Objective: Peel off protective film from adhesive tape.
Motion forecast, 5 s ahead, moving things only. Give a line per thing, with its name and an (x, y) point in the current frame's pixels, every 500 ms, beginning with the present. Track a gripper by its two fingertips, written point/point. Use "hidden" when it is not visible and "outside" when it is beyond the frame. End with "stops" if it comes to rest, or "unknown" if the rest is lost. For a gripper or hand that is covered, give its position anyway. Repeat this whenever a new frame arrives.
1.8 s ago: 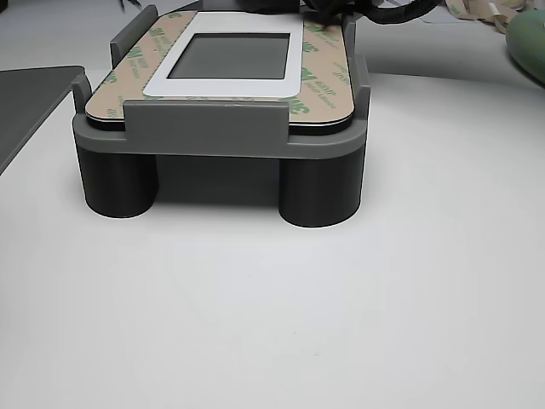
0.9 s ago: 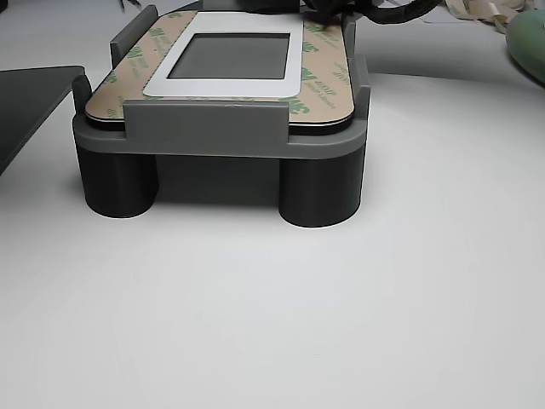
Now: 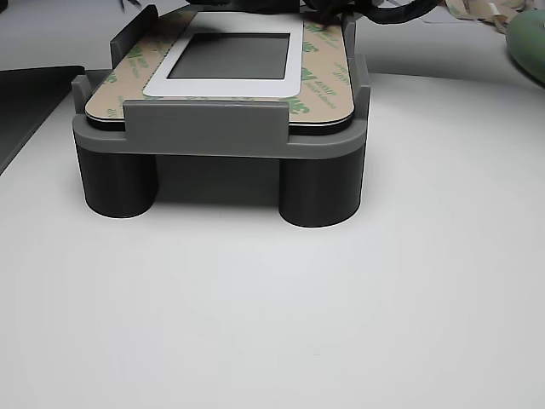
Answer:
left gripper: (196, 3)/(223, 4) (201, 11)/(224, 12) (204, 19)/(224, 20) (203, 25)/(221, 24) (203, 24)/(221, 23) (203, 24)/(221, 23) (203, 23)/(222, 22) (202, 19)/(223, 19) (201, 15)/(224, 16) (200, 16)/(223, 16) (199, 19)/(220, 18)

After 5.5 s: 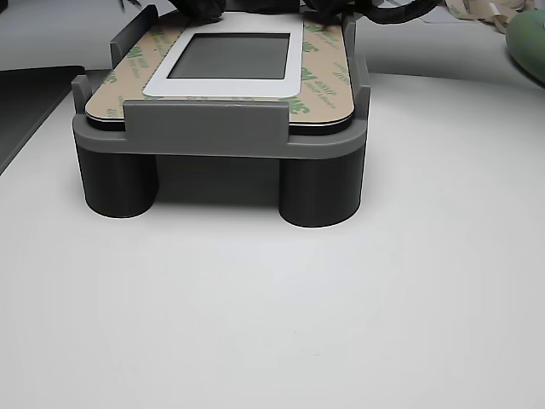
left gripper: (198, 22)/(217, 20) (194, 20)/(213, 19) (189, 18)/(209, 17) (186, 17)/(206, 17) (185, 19)/(206, 18) (185, 21)/(205, 20) (185, 23)/(206, 22) (186, 25)/(208, 23) (187, 26)/(210, 25) outside outside

